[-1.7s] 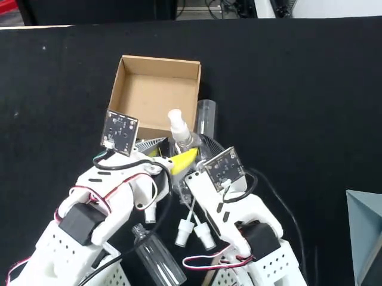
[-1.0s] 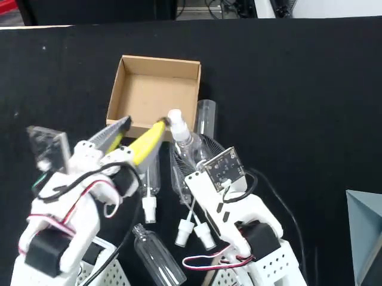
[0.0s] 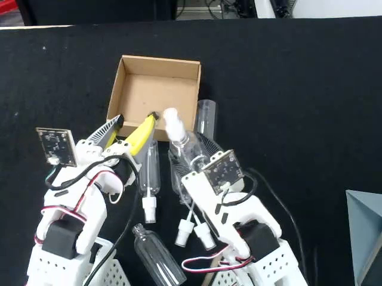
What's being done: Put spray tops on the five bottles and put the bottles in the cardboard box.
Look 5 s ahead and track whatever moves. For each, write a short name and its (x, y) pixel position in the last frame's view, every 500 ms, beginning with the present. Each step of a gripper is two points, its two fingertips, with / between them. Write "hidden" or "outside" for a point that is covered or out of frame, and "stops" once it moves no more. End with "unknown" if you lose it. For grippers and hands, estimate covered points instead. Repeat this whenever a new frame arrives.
clear bottle with white spray top: (185, 144) (185, 147) (186, 150) (185, 150) (184, 150) (184, 151) (184, 151) (184, 152) (184, 152) (187, 149) (178, 125)
left gripper: (122, 116)/(155, 114) (133, 120)/(165, 122) (144, 125)/(176, 131) (140, 124)/(172, 130) (125, 120)/(158, 121) (93, 115)/(125, 113) (81, 126)/(103, 121) (78, 133)/(93, 130) (75, 140)/(82, 138) (75, 148)/(81, 146) (75, 148)/(81, 146)
right gripper: (169, 150)/(195, 132) (169, 153)/(195, 133) (169, 156)/(196, 134) (168, 156)/(195, 135) (167, 154)/(193, 135) (167, 156)/(193, 138) (167, 156)/(193, 138) (167, 156)/(193, 138) (167, 156)/(192, 138) (169, 154)/(198, 133) (160, 133)/(188, 111)

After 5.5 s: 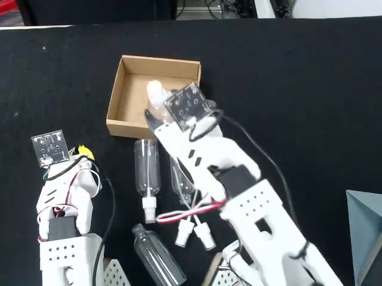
clear bottle with white spray top: (161, 103) (146, 79) (139, 72) (132, 65) (130, 62) (134, 64) (137, 61) stops
right gripper: (146, 111)/(174, 91) (130, 87)/(157, 71) (124, 79)/(149, 65) (118, 71)/(142, 59) (117, 67)/(139, 57) (120, 67)/(143, 60) (123, 70)/(148, 63) (125, 73)/(151, 66) (129, 82)/(154, 74) (135, 92)/(159, 82) (148, 97)/(172, 87)

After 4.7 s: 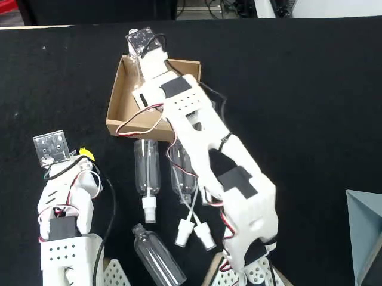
clear plastic bottle: (205, 129) (205, 129) (205, 129) (205, 129) (205, 129) (205, 128) (207, 127) (214, 122) (219, 119) (232, 115) (248, 119)
white spray top: (205, 178) (205, 178) (205, 178) (205, 178) (205, 178) (205, 178) (206, 178) (213, 178) (217, 180) (221, 182) (221, 184)
right gripper: (138, 96)/(162, 85) (155, 98)/(178, 88) (171, 100)/(195, 90) (197, 105)/(221, 98) (201, 112)/(225, 107) (198, 116)/(223, 112) (196, 115)/(220, 111) (202, 103)/(226, 101) (207, 99)/(231, 98) (224, 98)/(247, 100) (242, 104)/(265, 112)

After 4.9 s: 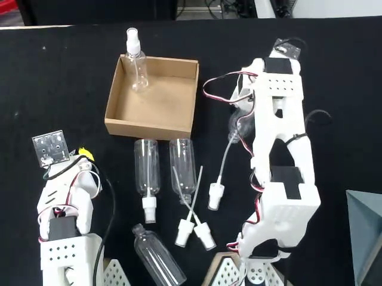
clear plastic bottle: (246, 116) (254, 135) (262, 142) (254, 155) stops
white spray top: (220, 182) (226, 192) (226, 194) (225, 191) stops
right gripper: (240, 99)/(263, 107) (250, 123)/(272, 132) (256, 132)/(278, 143) (256, 131)/(283, 142) (259, 125)/(286, 136) (263, 124)/(289, 130) (264, 134)/(290, 131) (266, 142)/(288, 130) (268, 146)/(285, 128) (270, 148)/(282, 127) (271, 155)/(275, 131)

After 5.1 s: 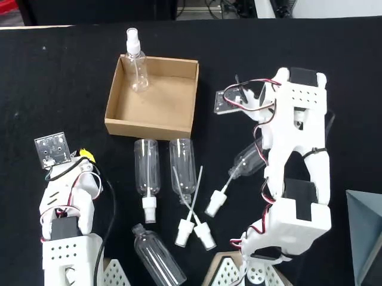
clear plastic bottle: (254, 155) (254, 155) (254, 155) (254, 155) (253, 155) (254, 155) (256, 158) (258, 161) stops
white spray top: (225, 191) (225, 191) (225, 191) (225, 191) (224, 191) (222, 190) (218, 188) (214, 185) stops
right gripper: (272, 157)/(274, 132) (271, 166)/(269, 139) (266, 170)/(260, 144) (261, 169)/(254, 144) (258, 168)/(253, 143) (256, 168)/(255, 143) (252, 170)/(260, 147) (250, 172)/(264, 150) (251, 175)/(264, 150) (253, 177)/(262, 150) (257, 178)/(259, 150)

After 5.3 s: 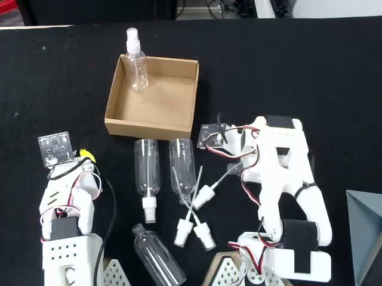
clear plastic bottle: (258, 164) (258, 164) (258, 165) (258, 166) (260, 167) (262, 152) (266, 143) (265, 138) (271, 137) (278, 138) (283, 139)
white spray top: (215, 187) (213, 184) (211, 182) (209, 180) (208, 179) (210, 154) (217, 142) stops
clear plastic bottle: (183, 170) (181, 170) (179, 170) (177, 170) (174, 170) stops
left gripper: (77, 151)/(82, 150) (77, 151)/(82, 150) (77, 151)/(82, 150) (77, 151)/(82, 150) (77, 151)/(82, 150) (77, 151)/(82, 150) (77, 151)/(82, 150) (77, 151)/(82, 150) (75, 148)/(80, 147) (72, 145)/(77, 143) (70, 142)/(76, 141)
right gripper: (259, 178)/(257, 150) (257, 178)/(259, 151) (255, 179)/(261, 152) (254, 179)/(263, 154) (254, 181)/(265, 156) (254, 164)/(269, 143) (255, 152)/(274, 133) (253, 144)/(275, 128) (258, 141)/(282, 131) (265, 138)/(291, 135) (269, 136)/(296, 138)

